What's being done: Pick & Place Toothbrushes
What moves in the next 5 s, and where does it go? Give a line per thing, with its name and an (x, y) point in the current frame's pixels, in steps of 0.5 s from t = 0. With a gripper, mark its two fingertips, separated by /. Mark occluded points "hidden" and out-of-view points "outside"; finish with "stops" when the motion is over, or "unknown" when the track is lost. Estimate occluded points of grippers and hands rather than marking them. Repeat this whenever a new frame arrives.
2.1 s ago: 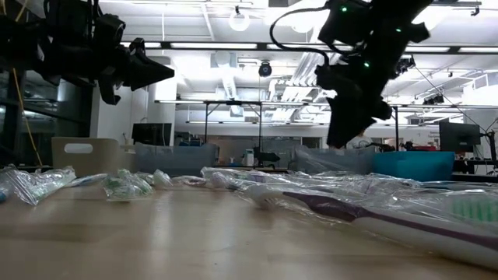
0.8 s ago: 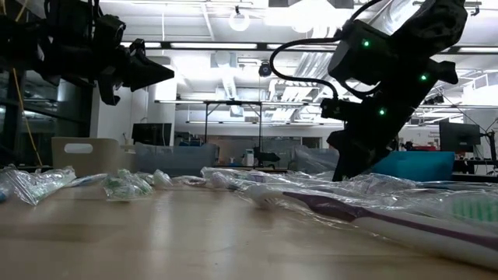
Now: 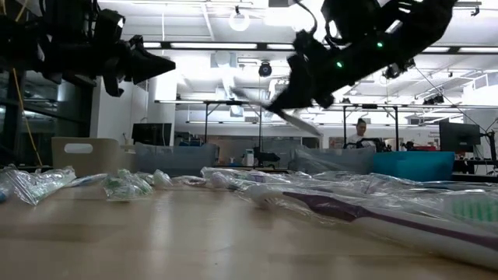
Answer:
wrapped purple toothbrush: (276, 112) (256, 45) (255, 46) (252, 48) (249, 49) (248, 51) (243, 60) (223, 84) (196, 114) (181, 139) (177, 148)
robot's left gripper: (175, 65)/(175, 65) (202, 60)/(202, 60) (244, 40)/(242, 39) (243, 35)/(242, 33) (242, 30)/(242, 28) (243, 32)/(243, 31) (243, 37)/(243, 37) (229, 71)/(229, 71) (198, 101)/(198, 101) (193, 131)/(192, 132) (192, 139)/(190, 141)
robot's right gripper: (268, 109)/(268, 109) (252, 42)/(252, 42) (251, 42)/(252, 42) (251, 46)/(251, 46) (246, 49)/(246, 49) (246, 48)/(246, 49) (246, 52)/(248, 55) (270, 64)/(273, 68) (286, 83)/(290, 85) (295, 89)/(300, 91) (297, 92)/(301, 93)

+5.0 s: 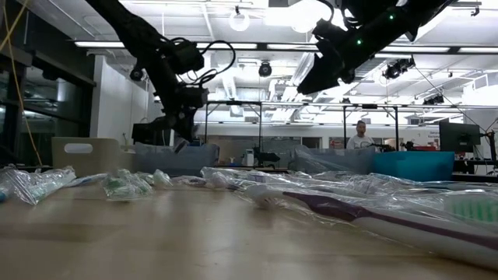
wrapped pale toothbrush: (296, 178) (296, 178) (296, 178) (296, 178) (296, 178) (296, 178) (296, 178) (287, 157) (270, 94) (268, 80) (260, 77)
robot's left gripper: (192, 139)/(190, 141) (193, 135)/(187, 141) (193, 130)/(187, 135) (193, 119)/(188, 123) (177, 110)/(172, 115) (171, 110)/(166, 115) (172, 110)/(167, 114) (182, 89)/(177, 94) (208, 73)/(204, 75) (221, 63)/(215, 73) (234, 70)/(228, 84)
robot's right gripper: (297, 92)/(301, 93) (301, 97)/(305, 98) (308, 103)/(313, 104) (328, 123)/(332, 124) (323, 153)/(325, 152) (314, 182)/(318, 177) (314, 184)/(316, 183) (309, 162)/(309, 162) (293, 95)/(293, 95) (291, 88)/(291, 89) (288, 78)/(288, 79)

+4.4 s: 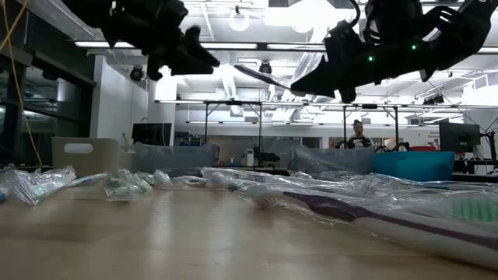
wrapped pale toothbrush: (269, 80) (262, 77) (254, 74) (240, 81) (221, 93) (203, 105) (190, 122) (185, 140) hidden hidden hidden
robot's left gripper: (218, 65)/(213, 72) (233, 69)/(226, 83) (238, 62)/(233, 76) (235, 67)/(229, 80) (228, 79)/(226, 82) (196, 107)/(194, 109) (172, 127)/(171, 129) (175, 142)/(171, 145) (175, 133)/(165, 142) (173, 130)/(166, 139) (180, 108)/(174, 116)
robot's right gripper: (291, 88)/(292, 88) (288, 76)/(288, 77) (277, 75)/(278, 76) (248, 69)/(249, 70) (248, 74)/(249, 77) (270, 65)/(275, 78) (290, 65)/(295, 77) (294, 73)/(299, 83) (307, 83)/(312, 93) (326, 91)/(332, 100) (368, 122)/(378, 129)

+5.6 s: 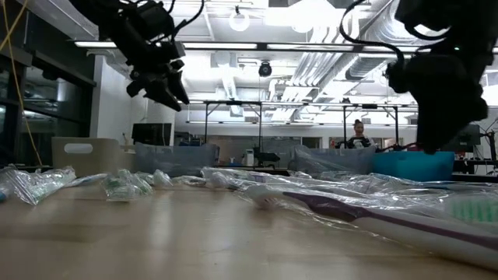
wrapped light blue toothbrush: (454, 187) (454, 187) (452, 187) (450, 187) (397, 147) (332, 96) (267, 45) (244, 52) (221, 59) (216, 66) (182, 89)
robot's left gripper: (186, 103)/(179, 110) (176, 95)/(169, 101) (167, 89)/(160, 95) (167, 90)/(160, 96) (173, 86)/(165, 92) (208, 73)/(200, 72) (225, 57)/(219, 52) (226, 52)/(219, 47) (224, 51)/(223, 51) (220, 55)/(219, 54) (187, 81)/(186, 82)
robot's right gripper: (421, 148)/(428, 153) (461, 183)/(466, 181) (475, 199)/(477, 194) (475, 196)/(475, 196) (392, 152)/(392, 153) (307, 86)/(308, 86) (267, 63)/(268, 63) (225, 73)/(226, 73) (223, 77)/(223, 77) (229, 80)/(238, 82) (269, 85)/(277, 90)

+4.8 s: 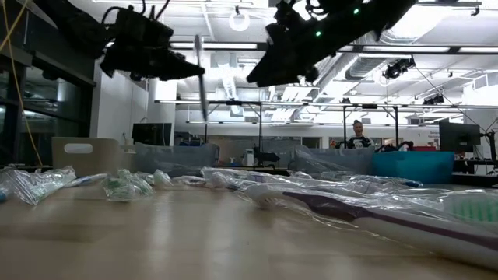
wrapped light blue toothbrush: (201, 78) (153, 105) (119, 118) (113, 129) (110, 139) (111, 151) hidden hidden hidden hidden hidden
robot's left gripper: (203, 71)/(202, 71) (158, 101)/(158, 102) (125, 116)/(125, 117) (118, 131)/(118, 131) (117, 134)/(118, 134) (112, 134)/(115, 136) (132, 129)/(134, 131) (144, 102)/(145, 103) (152, 91)/(151, 93) (154, 103)/(152, 104) (159, 95)/(156, 94)
robot's right gripper: (249, 81)/(258, 85) (284, 95)/(293, 99) (300, 103)/(308, 107) (317, 98)/(324, 101) (332, 100)/(339, 101) (361, 99)/(368, 97) (375, 92)/(384, 93) (387, 99)/(397, 103) (395, 132)/(408, 130) (367, 150)/(377, 148) (368, 172)/(376, 170)

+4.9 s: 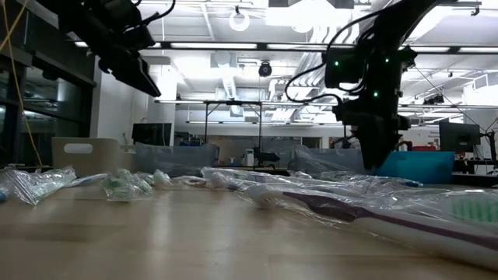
wrapped blue toothbrush: (384, 180) (381, 180) (378, 180) (323, 114) (269, 48) (236, 41) (228, 46) (214, 55) (168, 87) (122, 119) (105, 135)
robot's left gripper: (159, 96)/(156, 96) (160, 94)/(157, 93) (160, 94)/(157, 93) (170, 83)/(165, 81) (200, 49)/(193, 45) (224, 25)/(217, 20) (229, 25)/(223, 19) (226, 25)/(225, 25) (180, 73)/(180, 73) (137, 113)/(137, 113) (118, 136)/(118, 136)
robot's right gripper: (370, 169)/(378, 167) (372, 188)/(379, 185) (373, 188)/(374, 188) (332, 142)/(332, 142) (262, 51)/(262, 51) (235, 40)/(235, 41) (223, 53)/(224, 53) (223, 53)/(225, 54) (262, 52)/(274, 62) (304, 68)/(315, 76) (325, 94)/(336, 97)

